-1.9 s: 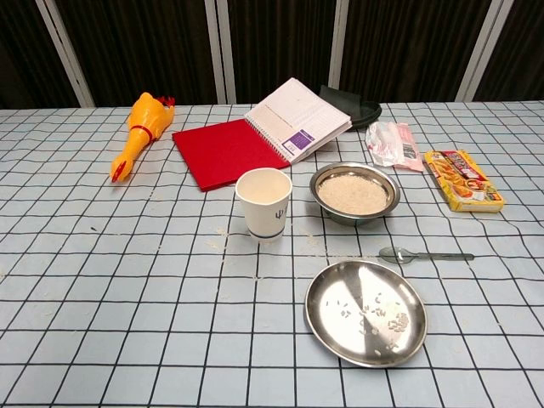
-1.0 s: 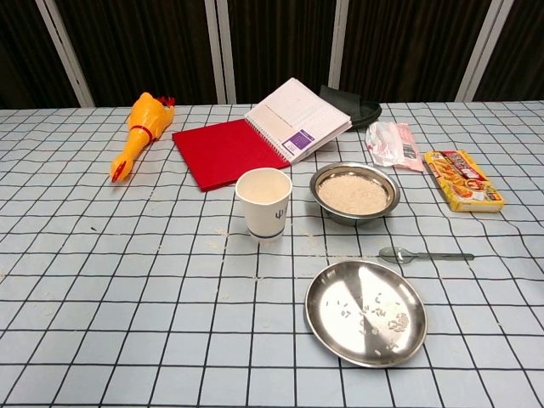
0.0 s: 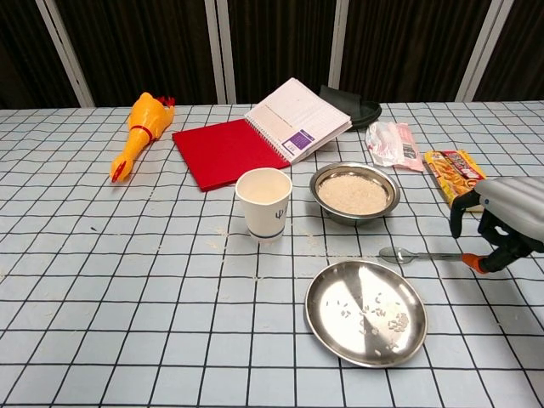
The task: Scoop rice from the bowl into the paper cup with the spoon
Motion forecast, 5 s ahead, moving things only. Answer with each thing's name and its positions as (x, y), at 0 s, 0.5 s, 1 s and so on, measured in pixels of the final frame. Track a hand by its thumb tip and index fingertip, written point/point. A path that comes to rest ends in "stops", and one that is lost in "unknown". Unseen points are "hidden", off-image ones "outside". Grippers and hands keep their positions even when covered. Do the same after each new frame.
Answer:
clear plastic spoon: (421, 256) (421, 256) (421, 256) (421, 256) (420, 255) (421, 236) (434, 173) (404, 145) (383, 157) (389, 161) (395, 172)
right robot hand: (463, 257)/(456, 236) (460, 258)/(456, 241) (456, 259)/(456, 245) (454, 263)/(453, 250) (452, 261)/(454, 252) (455, 242)/(456, 233) (468, 178)/(469, 168) (437, 138)/(437, 130) (411, 148)/(406, 139) (412, 154)/(406, 144) (416, 164)/(411, 155)

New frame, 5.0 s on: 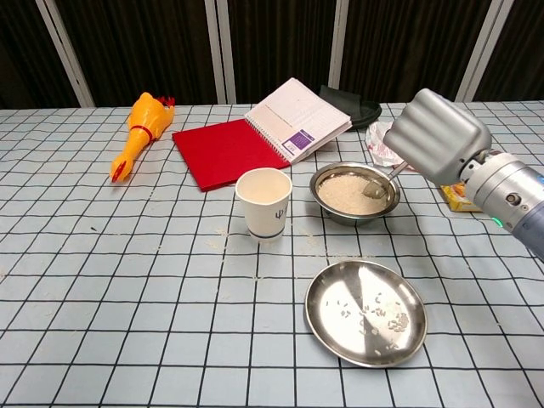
clear plastic spoon: (395, 172) (388, 178) (390, 177) (391, 175) (389, 171) (373, 149) (318, 150) (301, 166) (300, 164) (296, 161) (288, 157)
right robot hand: (416, 164)/(411, 155) (411, 173)/(406, 163) (417, 172)/(415, 163) (422, 175)/(423, 166) (423, 173)/(424, 165) (409, 150)/(411, 142) (356, 147)/(357, 139) (337, 160)/(337, 151) (335, 155)/(331, 146) (324, 149)/(318, 141) (312, 143)/(306, 135)

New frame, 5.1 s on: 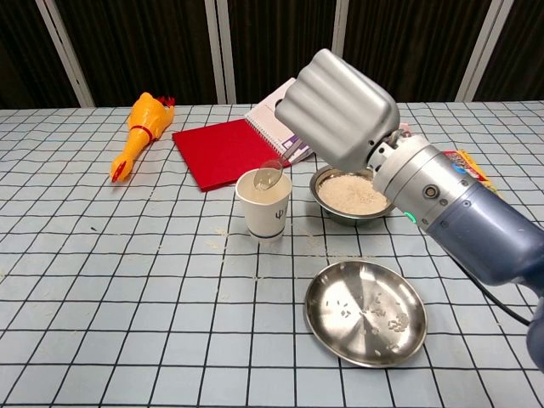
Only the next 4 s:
clear plastic spoon: (286, 156) (290, 159) (293, 147) (333, 148) (389, 199) (400, 282) (390, 305) (388, 310) (388, 310)
right robot hand: (310, 142)/(304, 133) (312, 145)/(306, 137) (322, 133)/(318, 124) (371, 138)/(369, 128) (430, 191)/(427, 181) (441, 267)/(435, 255) (436, 267)/(417, 243) (463, 248)/(424, 201) outside

